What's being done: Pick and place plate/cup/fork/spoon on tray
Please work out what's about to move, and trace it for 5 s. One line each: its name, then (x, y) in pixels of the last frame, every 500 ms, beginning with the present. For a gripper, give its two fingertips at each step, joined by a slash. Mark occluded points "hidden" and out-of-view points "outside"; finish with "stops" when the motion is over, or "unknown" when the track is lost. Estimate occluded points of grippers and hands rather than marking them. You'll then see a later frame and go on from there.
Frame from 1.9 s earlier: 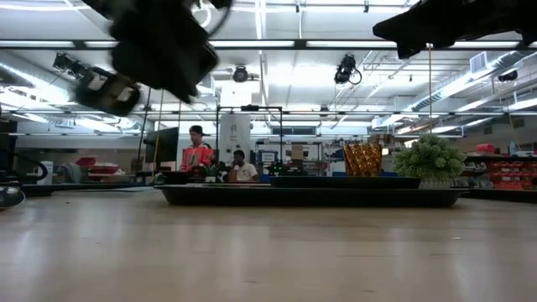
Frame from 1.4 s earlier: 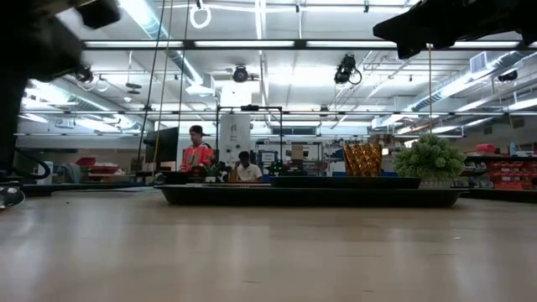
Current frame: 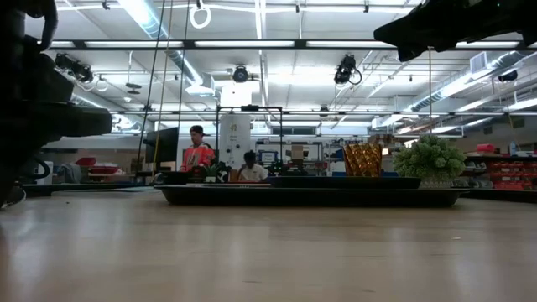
metal spoon with wooden handle: (2, 200) (3, 205) (7, 206) (9, 206) (35, 200) (97, 184) (159, 169) (191, 170) (215, 175) (224, 186) (229, 191)
robot's left gripper: outside outside outside outside outside (68, 172)/(79, 172) (168, 171)/(177, 170) (195, 173)/(203, 172) (212, 177)/(219, 176) (215, 192)/(223, 191) (215, 198)/(223, 197)

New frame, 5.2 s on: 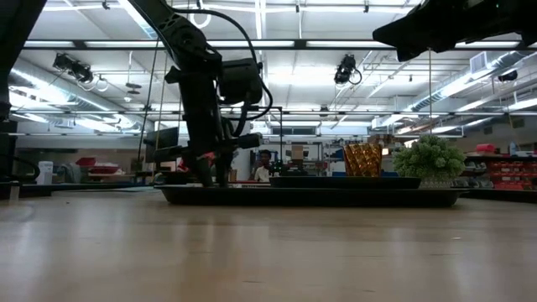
robot's left gripper: (214, 199)/(224, 197) (213, 191)/(229, 189) (233, 141)/(246, 136) (247, 116)/(256, 110) (249, 53)/(255, 45) outside outside outside outside outside outside
robot's right gripper: (377, 37)/(376, 37) (377, 37)/(376, 37) (382, 45)/(381, 45) (393, 51)/(393, 51) (401, 42)/(401, 42) (398, 77)/(398, 78) (399, 75)/(399, 75) stops

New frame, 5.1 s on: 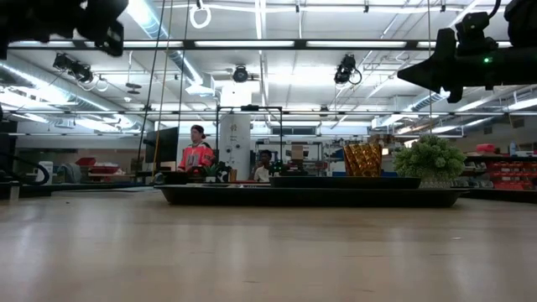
robot's left gripper: outside (112, 17)/outside (110, 43)/(90, 28) stops

